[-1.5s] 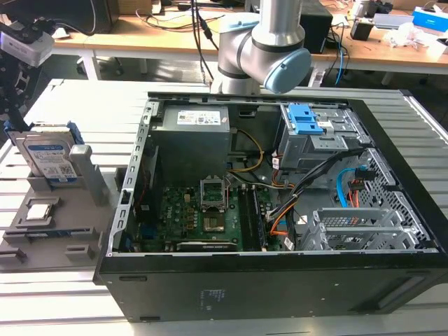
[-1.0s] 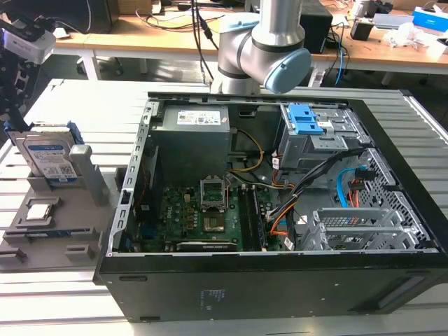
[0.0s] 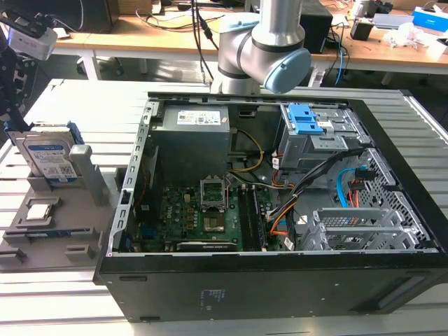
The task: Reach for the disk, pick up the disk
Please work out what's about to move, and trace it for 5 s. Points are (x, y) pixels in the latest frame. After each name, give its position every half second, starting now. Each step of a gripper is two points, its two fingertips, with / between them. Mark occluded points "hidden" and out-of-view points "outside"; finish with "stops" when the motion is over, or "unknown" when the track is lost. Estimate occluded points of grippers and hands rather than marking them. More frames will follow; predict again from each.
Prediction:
gripper: (17, 127)/(17, 128) (17, 127)/(17, 128) (17, 128)/(16, 128) (17, 128)/(16, 128) (16, 128)/(16, 128) (16, 128)/(16, 128) (16, 128)/(16, 128) (16, 128)/(16, 128) (16, 128)/(16, 128) (18, 126)/(14, 131) (22, 120)/(8, 136)

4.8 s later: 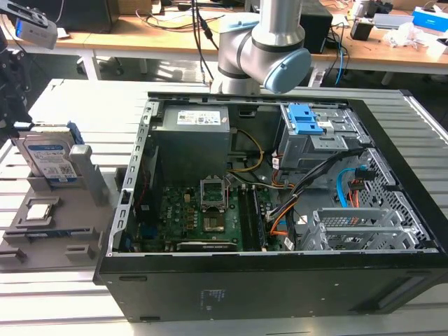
gripper: (21, 122)/(10, 134) (23, 118)/(7, 136) (26, 113)/(11, 130) (23, 113)/(9, 130) (27, 118)/(13, 136) (29, 123)/(16, 140) (31, 126)/(19, 143) (32, 128)/(20, 146) (34, 131)/(22, 148) stops

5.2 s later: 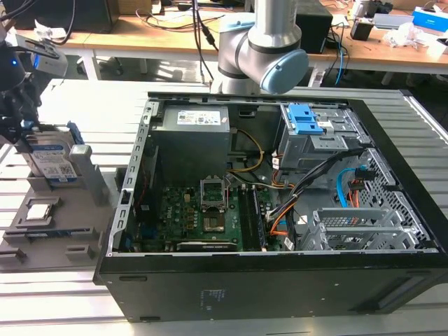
hard disk in blue caddy: (50, 155) (50, 155) (51, 155) (51, 154) (51, 154) (51, 154) (51, 154) (51, 152) (49, 148) (48, 146) (48, 143)
gripper: (35, 133)/(24, 150) (35, 133)/(26, 150) (35, 133)/(26, 150) (34, 137)/(28, 148) (34, 137)/(28, 148) (34, 137)/(28, 148) (34, 137)/(28, 148) (33, 135)/(27, 146) (31, 131)/(25, 142) (29, 128)/(23, 139) (28, 126)/(22, 136)

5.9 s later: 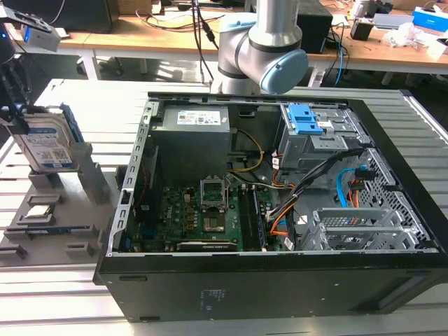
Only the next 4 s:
hard disk in blue caddy: (46, 139) (45, 136) (44, 133) (43, 131) (42, 128) (41, 125) (39, 121) (37, 118) (36, 114)
gripper: (25, 120)/(18, 131) (23, 118)/(17, 128) (21, 115)/(15, 125) (20, 112)/(13, 122) (18, 109)/(11, 120) (16, 105)/(9, 116) (14, 102)/(6, 112) (12, 99)/(5, 109) (9, 95)/(2, 105)

